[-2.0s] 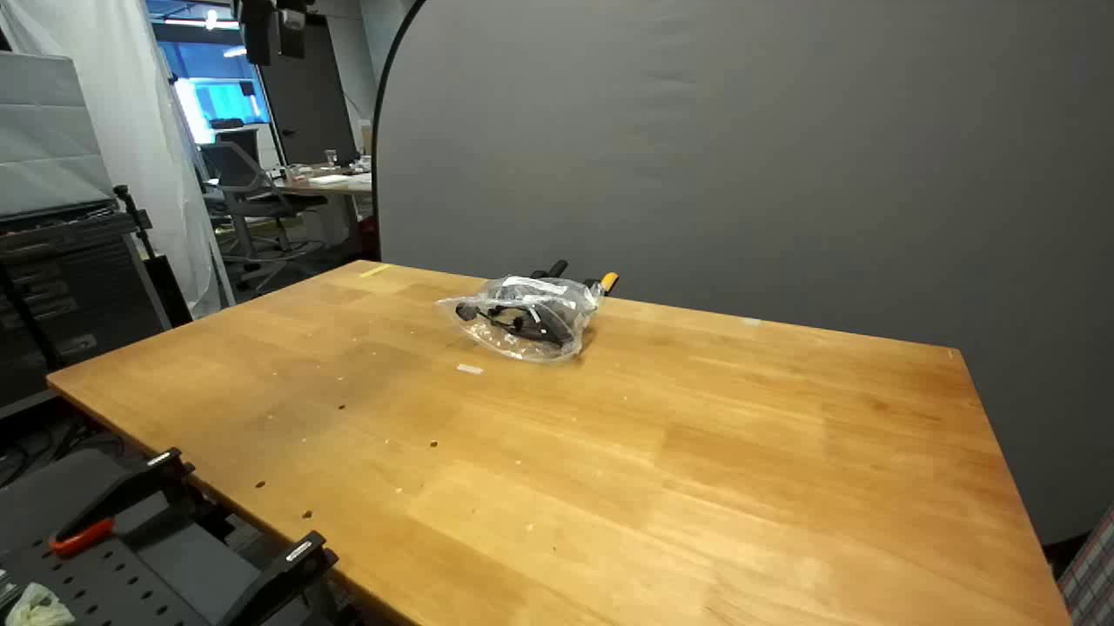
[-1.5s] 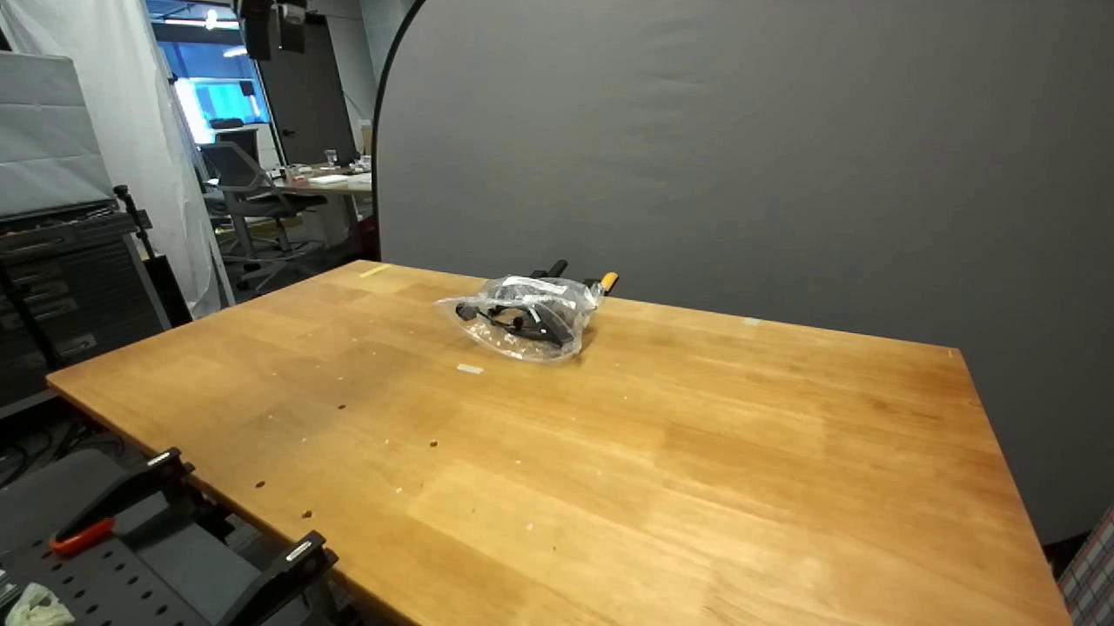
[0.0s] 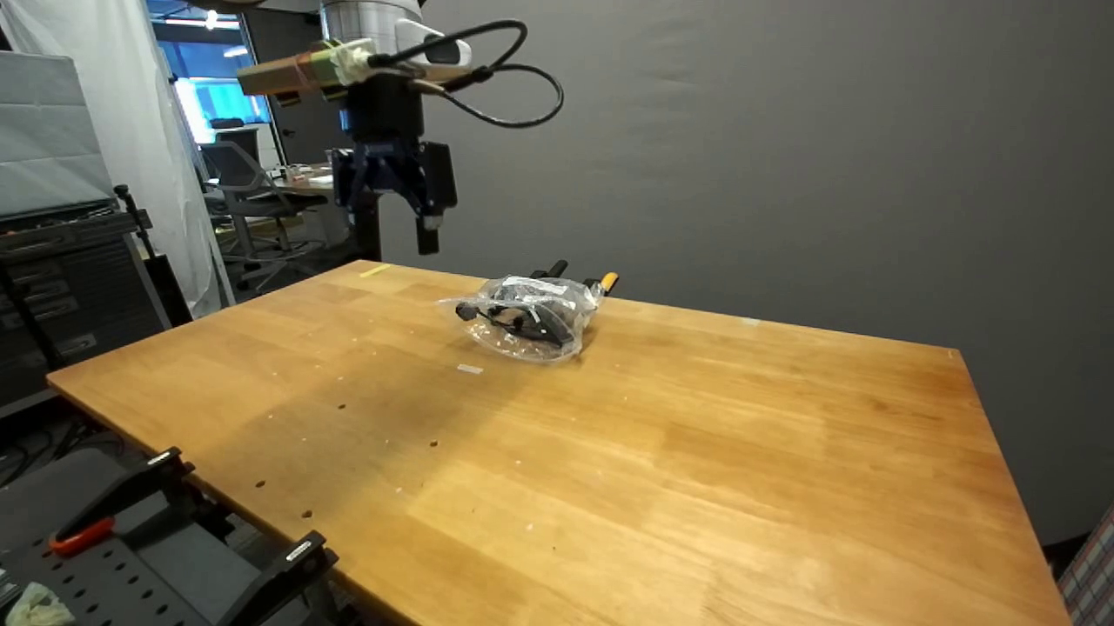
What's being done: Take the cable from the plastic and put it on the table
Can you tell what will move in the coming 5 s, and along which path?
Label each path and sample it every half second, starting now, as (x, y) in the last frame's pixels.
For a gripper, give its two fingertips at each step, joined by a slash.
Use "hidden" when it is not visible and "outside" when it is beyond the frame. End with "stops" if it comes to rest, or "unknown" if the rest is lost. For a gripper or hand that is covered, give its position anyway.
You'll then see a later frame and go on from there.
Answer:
gripper: (430, 253)/(373, 249) (463, 321)/(397, 319) (493, 355)/(426, 352) (507, 345)/(442, 340) (522, 338)/(460, 333) (543, 330)/(483, 328) (550, 315)/(491, 314) (558, 320)/(498, 320) (558, 323)/(496, 325) (554, 307)/(493, 312) (552, 309)/(491, 314)

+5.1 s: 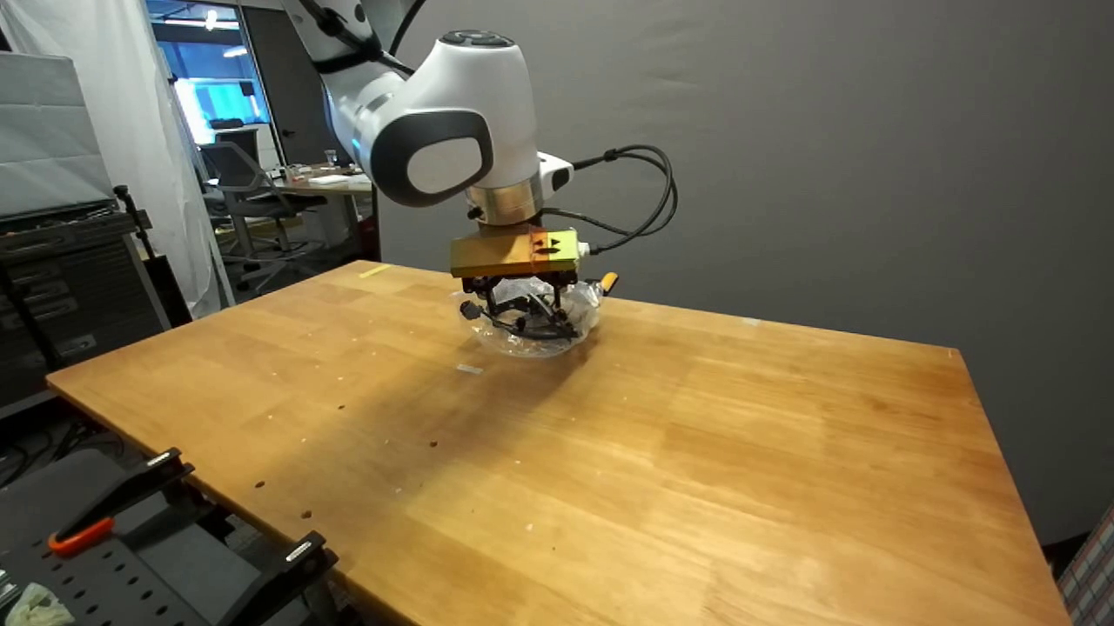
black cable with connectors: (526, 320) (526, 320) (526, 320) (526, 320) (526, 322) (529, 332) (508, 342) (455, 341) (390, 335) (325, 329) (316, 326)
gripper: (555, 304)/(495, 310) (561, 297)/(502, 306) (565, 307)/(508, 314) (560, 316)/(516, 321) (542, 319)/(533, 320) (548, 331)/(542, 332) (513, 330)/(506, 331) (435, 293)/(427, 293) (366, 227)/(359, 228) (283, 181)/(279, 181) (273, 179)/(268, 177)

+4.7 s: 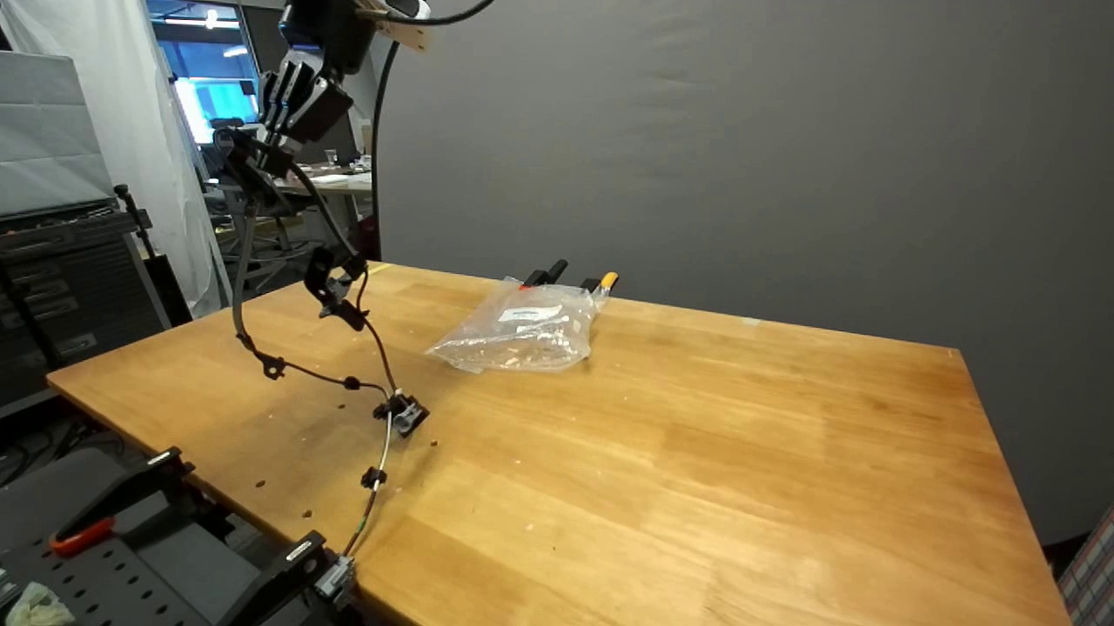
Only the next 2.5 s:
black cable with connectors: (320, 325) (316, 328) (352, 337) (404, 327) (437, 346) (467, 371)
gripper: (277, 176)/(272, 174) (285, 185)/(279, 183) (344, 200)/(338, 198) (409, 182)/(404, 181) (496, 210)/(491, 209) (572, 220)/(556, 209)

